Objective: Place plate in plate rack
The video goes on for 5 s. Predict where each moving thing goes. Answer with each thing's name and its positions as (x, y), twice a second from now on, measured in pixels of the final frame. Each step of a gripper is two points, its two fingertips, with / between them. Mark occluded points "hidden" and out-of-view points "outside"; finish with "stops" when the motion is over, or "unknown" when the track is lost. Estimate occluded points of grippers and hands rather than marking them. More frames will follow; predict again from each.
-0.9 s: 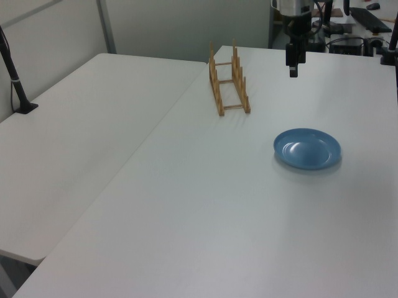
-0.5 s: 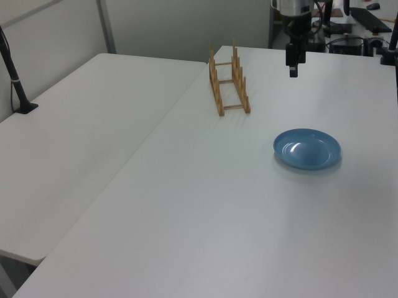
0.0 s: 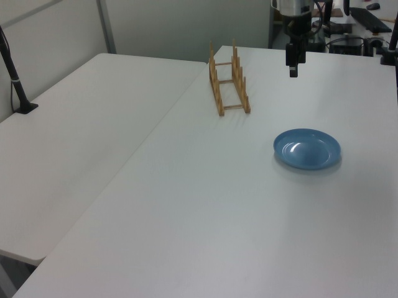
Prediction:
blue plate: (307, 149) (307, 149) (307, 149) (307, 149) (307, 149) (308, 150) (303, 152) (292, 137) (276, 98) (254, 61) (253, 48)
gripper: (302, 64)/(294, 77) (300, 73)/(293, 85) (296, 89)/(295, 98) (291, 113)/(291, 121) (293, 124)/(295, 130) (297, 132)/(299, 137) (298, 135)/(299, 135) (291, 124)/(291, 124) (275, 74)/(275, 75) (262, 35)/(262, 36) (266, 18)/(266, 19)

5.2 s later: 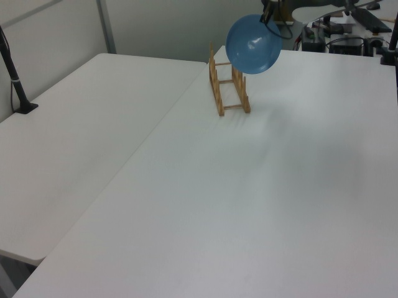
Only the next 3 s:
blue plate: (254, 44) (250, 38) (238, 49) (230, 57) (226, 71) (230, 71) (231, 71)
gripper: (267, 19)/(266, 20) (264, 13)/(263, 14) (252, 25)/(252, 26) (243, 32)/(242, 33) (238, 44)/(236, 49) (240, 28)/(230, 49) (239, 46)/(225, 63)

